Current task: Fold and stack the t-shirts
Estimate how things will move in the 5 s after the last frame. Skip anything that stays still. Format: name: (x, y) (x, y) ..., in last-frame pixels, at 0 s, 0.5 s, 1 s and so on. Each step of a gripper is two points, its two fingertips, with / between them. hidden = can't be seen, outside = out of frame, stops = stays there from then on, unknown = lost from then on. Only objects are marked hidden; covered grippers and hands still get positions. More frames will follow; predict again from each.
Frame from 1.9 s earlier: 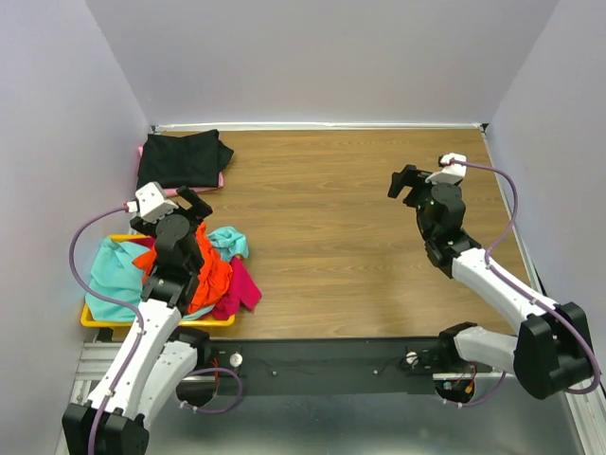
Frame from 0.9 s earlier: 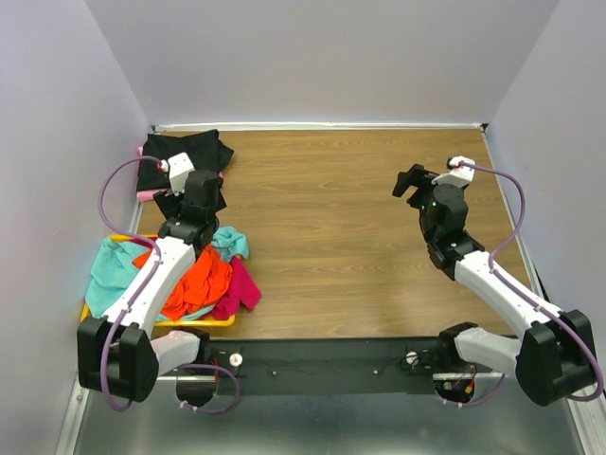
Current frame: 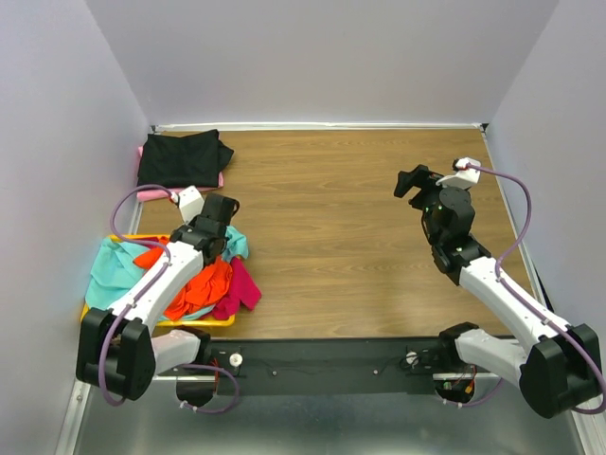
orange t-shirt: (189, 273) (189, 273) (235, 229) (341, 168) (365, 214) (365, 214) (365, 214) (365, 214) (365, 214) (366, 211) (369, 199)
robot's left gripper: (208, 242)/(208, 242) (206, 230)/(206, 230) (227, 164)/(227, 164) (335, 112)/(335, 112) (300, 163)/(326, 166) (315, 184)/(339, 189) (332, 206)/(354, 213) (342, 220)/(363, 229) (344, 233)/(365, 242) (356, 238)/(356, 238) (326, 192)/(326, 192)
robot's right gripper: (402, 172)/(431, 181) (402, 172)/(431, 182) (403, 172)/(433, 182) (426, 168)/(456, 182) (417, 179)/(447, 192) (419, 194)/(446, 209) (413, 204)/(431, 215) (410, 210)/(423, 218) (410, 212)/(419, 217) (413, 213)/(413, 213) (441, 161)/(441, 161)

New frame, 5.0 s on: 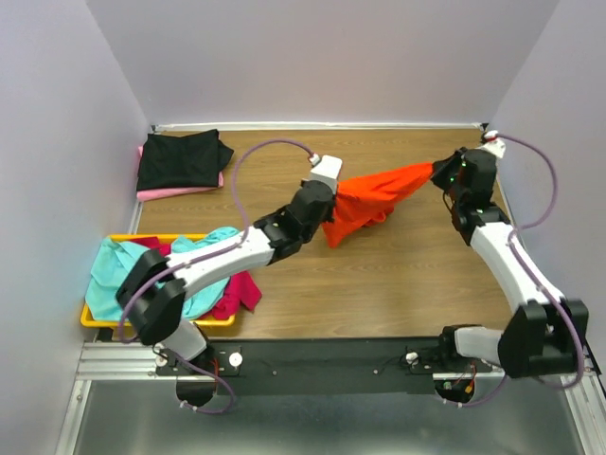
orange t-shirt: (369, 199) (363, 202) (370, 211) (375, 201) (372, 204) (370, 203) (371, 199) (372, 194) (392, 176) (412, 166) (377, 199)
robot's left gripper: (328, 195)/(328, 195) (272, 164)/(296, 166) (329, 187)/(354, 198) (333, 200)/(358, 211) (303, 224)/(329, 230) (308, 220)/(328, 224) (318, 222)/(327, 224) (326, 219)/(326, 219) (310, 170)/(310, 170) (309, 169)/(309, 169) (271, 159)/(271, 159)
robot's right gripper: (436, 164)/(436, 164) (461, 156)/(461, 156) (436, 160)/(436, 160) (434, 125)/(434, 125) (428, 129)/(428, 129) (428, 128)/(428, 128) (430, 127)/(430, 127) (433, 124)/(433, 124) (477, 80)/(477, 80) (544, 25)/(544, 25) (400, 80)/(422, 88)

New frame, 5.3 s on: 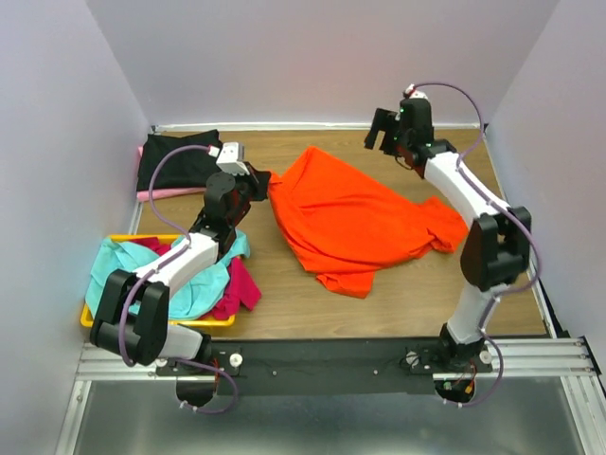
orange t-shirt: (354, 221) (354, 221) (354, 221) (354, 221) (354, 221) (352, 217) (356, 215) (365, 215) (373, 215) stops
robot's left gripper: (268, 171)/(268, 171) (256, 176)/(256, 176) (255, 177)/(255, 177) (256, 178)/(256, 178) (256, 179)/(256, 179) (257, 182)/(257, 182) (247, 190)/(262, 188) (286, 218)/(300, 220) (295, 242)/(304, 243) (298, 259)/(307, 260) (302, 258)/(308, 258)
robot's right gripper: (367, 140)/(395, 147) (350, 236)/(376, 240) (346, 274)/(372, 279) (360, 288)/(380, 294) (357, 286)/(366, 289) (363, 268)/(363, 268) (409, 228)/(409, 228) (434, 206)/(434, 206) (443, 200)/(443, 200) (440, 194)/(440, 194) (438, 193)/(438, 193)

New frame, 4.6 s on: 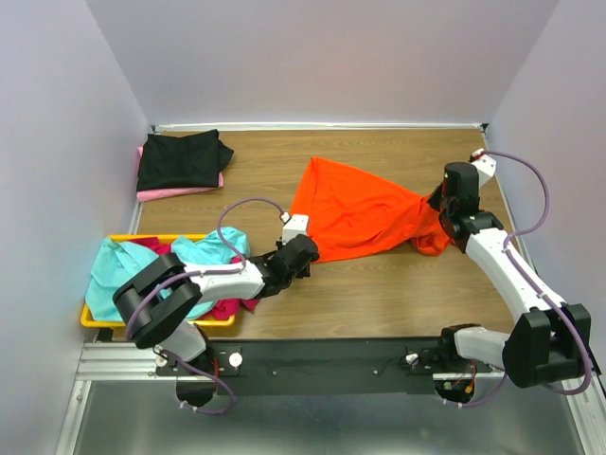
orange t-shirt: (373, 215) (373, 214) (372, 210) (366, 204) (359, 184) (362, 175) (363, 204) (375, 190) (402, 134) (395, 190) (374, 210)
robot's left gripper: (299, 260)/(307, 261) (302, 258)/(306, 258) (298, 254)/(298, 254) (238, 186)/(238, 186) (235, 139)/(235, 139) (191, 121)/(191, 121) (207, 105)/(207, 105) (254, 110)/(254, 110) (222, 109)/(222, 109) (195, 116)/(195, 116) (252, 107)/(253, 107)
robot's right gripper: (440, 193)/(440, 193) (438, 192)/(438, 192) (442, 191)/(442, 191) (436, 185)/(436, 185) (460, 139)/(460, 139) (558, 104)/(558, 104) (556, 81)/(556, 81) (475, 86)/(475, 86) (545, 83)/(545, 83) (604, 73)/(604, 73) (486, 77)/(486, 77)

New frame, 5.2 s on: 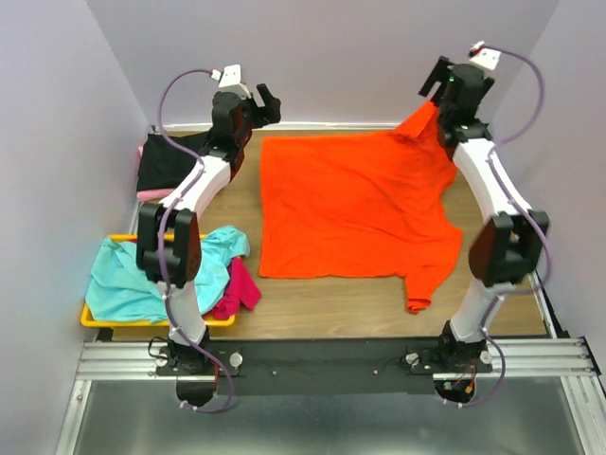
robot's left gripper: (249, 104)/(276, 100) (258, 132)/(285, 129) (276, 175)/(303, 174) (281, 197)/(306, 194) (286, 199)/(311, 195) (283, 196)/(309, 193) (277, 236)/(305, 233) (266, 259)/(290, 252) (268, 260)/(283, 256) (272, 260)/(281, 258) (267, 265)/(276, 262)
robot's right gripper: (432, 78)/(462, 91) (420, 122)/(448, 135) (416, 168)/(441, 183) (418, 180)/(440, 196) (424, 171)/(443, 188) (422, 172)/(442, 189) (432, 170)/(456, 186) stops

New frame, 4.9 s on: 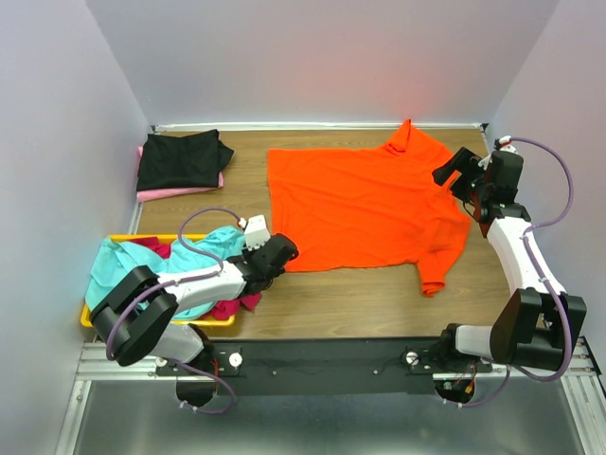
orange t-shirt: (372, 205) (372, 205) (372, 202) (368, 197) (365, 193) (362, 186) stops
robot's left gripper: (267, 264)/(276, 262) (274, 266)/(274, 266) (272, 244)/(272, 244) (253, 201)/(253, 201) (253, 187)/(253, 187) (257, 179)/(257, 179) (264, 177)/(264, 177) (261, 179)/(261, 179) (254, 180)/(254, 180) stops
robot's right gripper: (435, 172)/(460, 187) (435, 172)/(459, 187) (433, 176)/(457, 191) (420, 192)/(443, 207) (413, 186)/(434, 200) (412, 162)/(432, 176) (397, 161)/(423, 171) (403, 210)/(430, 221) (410, 240)/(430, 249) (403, 260)/(418, 265) (404, 259)/(408, 260)

